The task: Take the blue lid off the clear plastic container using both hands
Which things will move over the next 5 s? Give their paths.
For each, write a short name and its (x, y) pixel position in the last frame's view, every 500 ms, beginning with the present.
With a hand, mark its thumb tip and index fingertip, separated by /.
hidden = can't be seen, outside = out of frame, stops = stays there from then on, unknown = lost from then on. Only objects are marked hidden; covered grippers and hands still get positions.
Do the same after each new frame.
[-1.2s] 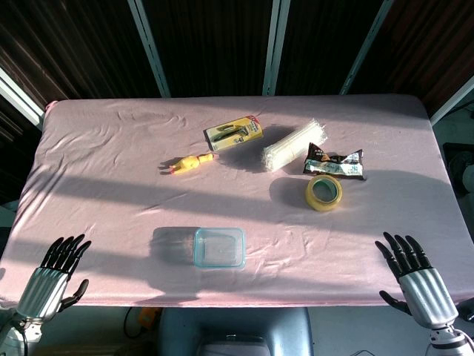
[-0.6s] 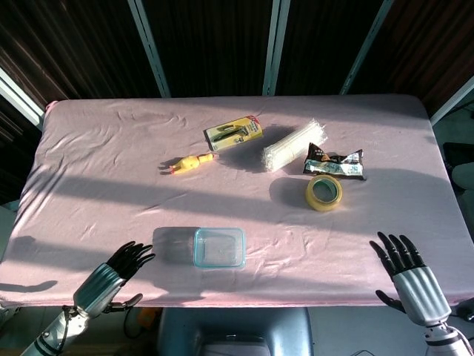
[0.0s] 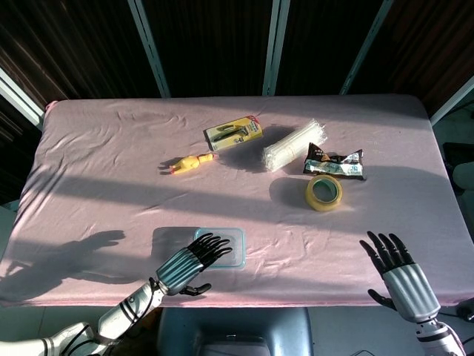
blue plastic lid: (219, 248) (219, 248) (218, 247) (230, 254) (239, 260) stops
clear plastic container: (220, 247) (220, 247) (219, 246) (230, 253) (239, 259) stops
left robot hand: (210, 285)/(232, 249) (215, 273)/(236, 238) (212, 268)/(230, 232) (223, 276)/(241, 236) (231, 280)/(250, 241) (232, 281)/(251, 243) stops
right robot hand: (368, 290)/(360, 241) (371, 290)/(364, 240) (370, 290)/(362, 240) (333, 285)/(315, 244) (289, 283)/(274, 259) (265, 288)/(257, 273) (257, 284)/(256, 274) (258, 283)/(257, 273) (259, 281)/(259, 272) (260, 279)/(259, 269) (259, 275)/(257, 264)

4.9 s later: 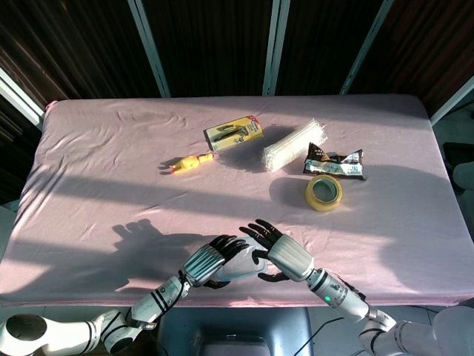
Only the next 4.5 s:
blue plastic lid: (241, 259) (240, 260) (240, 260) (238, 260) (237, 259) (236, 259) (243, 244) (268, 219) (281, 213) (279, 218)
left robot hand: (230, 281)/(250, 245) (228, 284)/(247, 246) (227, 285)/(247, 248) (226, 286)/(246, 249) (224, 285)/(245, 248) (223, 284)/(244, 248) (223, 278)/(242, 242) (209, 263)/(226, 227) (189, 254)/(203, 217) (142, 259)/(152, 221)
right robot hand: (258, 275)/(257, 264) (259, 272)/(257, 262) (258, 269)/(256, 260) (258, 258)/(256, 252) (259, 260)/(256, 253) (257, 257)/(258, 255) (263, 248)/(265, 246) (285, 233)/(286, 229) (297, 235)/(283, 212) (331, 255)/(316, 211)

